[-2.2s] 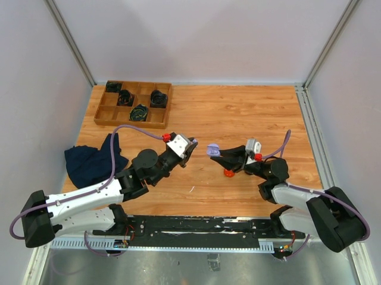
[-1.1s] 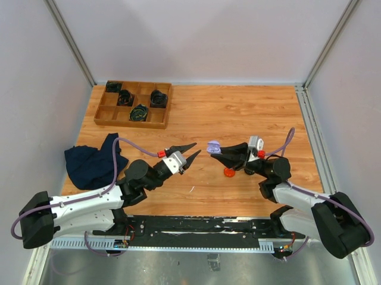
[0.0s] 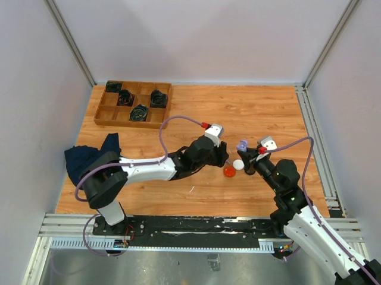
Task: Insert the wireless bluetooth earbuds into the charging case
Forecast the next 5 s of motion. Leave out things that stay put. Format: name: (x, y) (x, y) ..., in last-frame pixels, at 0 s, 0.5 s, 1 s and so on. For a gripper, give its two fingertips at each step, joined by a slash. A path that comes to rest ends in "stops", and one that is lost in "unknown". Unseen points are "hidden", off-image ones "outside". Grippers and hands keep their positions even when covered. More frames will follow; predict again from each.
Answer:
lavender charging case: (242, 145) (253, 145) (254, 145) (255, 145) (250, 147) (246, 147) (243, 147) (241, 149) (239, 152) stops
lavender earbud: (227, 162) hidden hidden (227, 162) hidden hidden (192, 173) (192, 173) (192, 173) (190, 174) (188, 175)
robot's left gripper: (218, 151)/(228, 155) (223, 160)/(230, 160) (220, 161)/(228, 160) (221, 159)/(225, 159) (209, 159)/(211, 159) (190, 169)/(193, 170) (187, 168)/(195, 169) (187, 168)/(195, 168) (188, 169)/(194, 169) stops
robot's right gripper: (240, 150)/(243, 148) (250, 149)/(254, 147) (251, 149)/(255, 148) (251, 149)/(255, 148) (248, 151)/(251, 149) (242, 154)/(245, 152) (240, 153)/(243, 150) (238, 156)/(241, 154) (237, 157)/(239, 155) stops

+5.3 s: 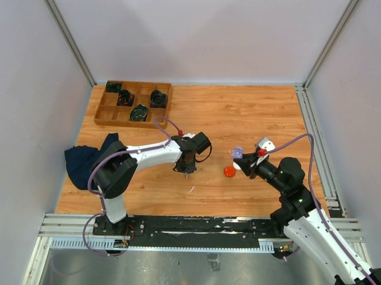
lavender charging case: (237, 153) (230, 146) (222, 144) (214, 142) (210, 140) (208, 140) (207, 140) (206, 140) (203, 143) (201, 147) (199, 149)
lavender earbud: (187, 175) hidden hidden (194, 136) (200, 137) (201, 139) (202, 140) (203, 141) (201, 145) hidden hidden
robot's left gripper: (185, 171)/(188, 171) (185, 145)/(188, 145) (184, 131)/(187, 133) (194, 133)/(196, 135) (201, 136)/(203, 139) (201, 137)/(203, 140) (202, 140)/(204, 143) (199, 137)/(206, 149) (189, 140)/(200, 153) (192, 143)/(199, 152) (199, 146)/(201, 153)
robot's right gripper: (235, 158)/(238, 155) (228, 152)/(231, 149) (221, 148)/(223, 145) (213, 147)/(214, 143) (207, 146)/(208, 141) (205, 147)/(206, 142) (204, 147)/(205, 142) (203, 147)/(204, 142) (202, 150)/(203, 145) (200, 154)/(200, 150) (198, 157)/(198, 152)

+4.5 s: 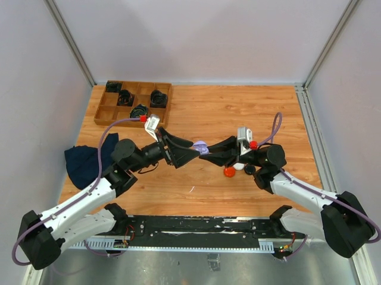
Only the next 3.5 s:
lavender charging case: (201, 147) (199, 150) (199, 157) (204, 157) (209, 164) (214, 164) stops
robot's left gripper: (193, 144)/(199, 152) (198, 146)/(201, 153) (191, 143)/(193, 151) (142, 129)/(162, 134) (118, 135)/(142, 135) (108, 137)/(131, 134) (97, 143)/(118, 139) (101, 151)/(119, 147)
robot's right gripper: (200, 155)/(200, 150) (198, 157)/(198, 153) (198, 161)/(198, 158) (204, 161)/(206, 159) (209, 168)/(211, 167) (212, 161)/(222, 155) (238, 149)/(260, 141) (260, 156)/(285, 151)

